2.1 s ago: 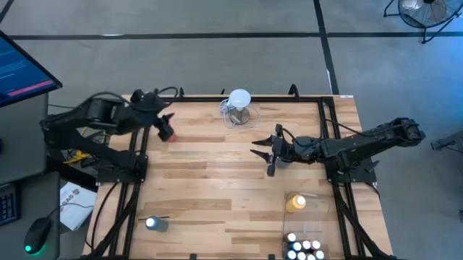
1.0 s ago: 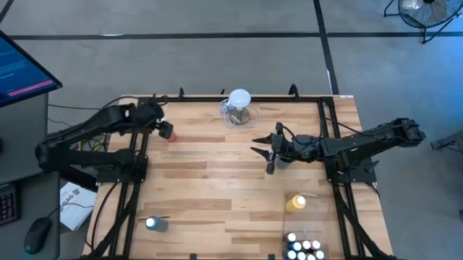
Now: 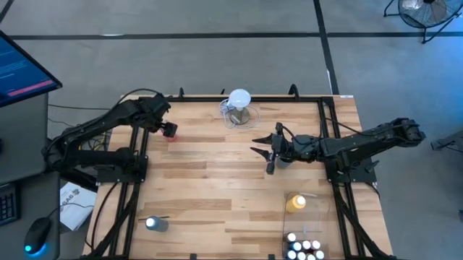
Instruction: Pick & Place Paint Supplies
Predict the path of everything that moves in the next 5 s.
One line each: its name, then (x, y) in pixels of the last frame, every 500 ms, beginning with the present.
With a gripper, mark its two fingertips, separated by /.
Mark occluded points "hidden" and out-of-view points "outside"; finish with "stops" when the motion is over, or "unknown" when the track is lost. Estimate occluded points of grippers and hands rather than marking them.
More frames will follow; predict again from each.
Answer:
red paint bottle: (168, 131) (168, 131) (169, 132) (172, 133) (179, 137) (202, 150) (227, 167) (250, 186) (265, 199) (273, 207) (272, 206)
robot's left gripper: (156, 127)/(169, 131) (161, 124)/(173, 128) (161, 123)/(172, 127) (162, 126)/(170, 128) (171, 131)/(177, 135) (192, 142)/(196, 148) (220, 157)/(221, 166) (247, 176)/(245, 187) (264, 195)/(260, 205) (271, 198)/(267, 208) (269, 198)/(266, 208)
robot's right gripper: (250, 147)/(252, 141) (250, 147)/(252, 141) (250, 147)/(252, 141) (250, 147)/(252, 141) (251, 153)/(253, 146) (256, 173)/(256, 166) (283, 185)/(282, 177) (288, 195)/(286, 187) (297, 207)/(294, 199) (295, 210)/(292, 197) (273, 210)/(271, 193)

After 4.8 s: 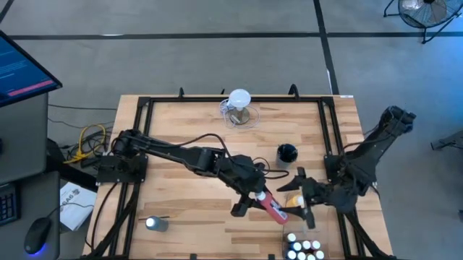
red paint bottle: (273, 207) (272, 205) (273, 204) (277, 204) (285, 205) (293, 207) (291, 203) (281, 195) (270, 191) stops
robot's left gripper: (270, 198)/(266, 209) (270, 196)/(267, 206) (270, 196)/(266, 206) (267, 192)/(262, 206) (254, 188)/(249, 200) (268, 195)/(265, 205) (277, 197)/(273, 208) (277, 194)/(273, 207) (278, 190)/(274, 203) (277, 193)/(275, 202) (276, 197)/(274, 205)
robot's right gripper: (279, 209)/(277, 192) (267, 215)/(266, 198) (266, 209)/(266, 199) (273, 207)/(274, 198) (289, 208)/(291, 198) (288, 211)/(291, 202) (286, 207)/(289, 198) (276, 197)/(280, 189) (263, 193)/(267, 184) (261, 192)/(265, 184) (268, 198)/(272, 184)

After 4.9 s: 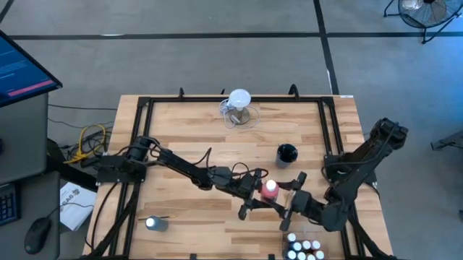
red paint bottle: (269, 193) (272, 192) (270, 196) (270, 197) (268, 204) (268, 207) (268, 209) (268, 206) stops
robot's left gripper: (277, 196)/(274, 204) (276, 202)/(273, 209) (274, 206)/(271, 213) (272, 210)/(269, 217) stops
robot's right gripper: (264, 197)/(269, 183) (280, 198)/(282, 185) (268, 196)/(271, 184) (273, 189)/(275, 176) (283, 183)/(285, 170) (281, 190)/(286, 179) (274, 204)/(281, 191) (276, 197)/(282, 185) (273, 202)/(279, 189) (271, 208)/(276, 195) (267, 210)/(274, 197)

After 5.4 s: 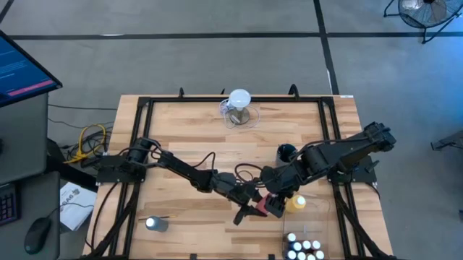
red paint bottle: (268, 204) (270, 201) (284, 195) (300, 199) (314, 215) (322, 217) (318, 211) (315, 209) (310, 205) (308, 203) (307, 203)
robot's left gripper: (270, 210)/(267, 216) (270, 210)/(267, 216) (264, 190)/(260, 208) (243, 167)/(243, 183) stops
robot's right gripper: (267, 208)/(272, 197) (270, 207)/(274, 198) (286, 197)/(291, 189) (302, 199)/(308, 191) (319, 226)/(326, 218) (320, 219)/(329, 212) (317, 212)/(323, 203) (316, 210)/(322, 201) (309, 208)/(315, 200) (304, 208)/(309, 199) (304, 208)/(309, 199)

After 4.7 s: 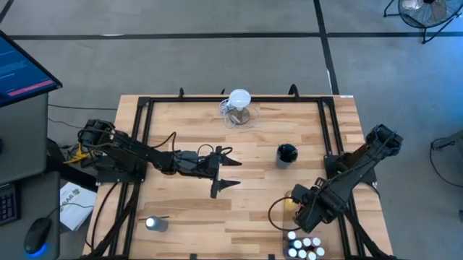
robot's right gripper: (304, 208)/(309, 199) (304, 208)/(309, 199) (303, 207)/(308, 198) (303, 207)/(308, 198) (303, 207)/(308, 197) (305, 205)/(311, 194) (302, 203)/(309, 192) (303, 205)/(309, 195) (303, 203)/(309, 192) stops

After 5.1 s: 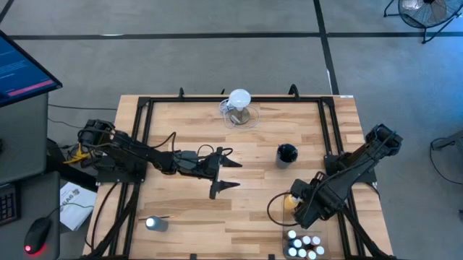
robot's left gripper: (242, 169)/(240, 185) (242, 169)/(240, 185) (241, 179)/(237, 195) (216, 193)/(212, 210) (185, 216)/(180, 229) (159, 228)/(160, 236) (144, 217)/(149, 222) (142, 220)/(144, 225) (145, 228)/(147, 233) (147, 227)/(150, 232) (148, 217)/(156, 230)
robot's right gripper: (303, 202)/(310, 190) (303, 203)/(312, 189) (289, 197)/(294, 178) (260, 155)/(268, 136) (237, 187)/(234, 167) (227, 195)/(223, 174) (225, 185)/(222, 165) stops

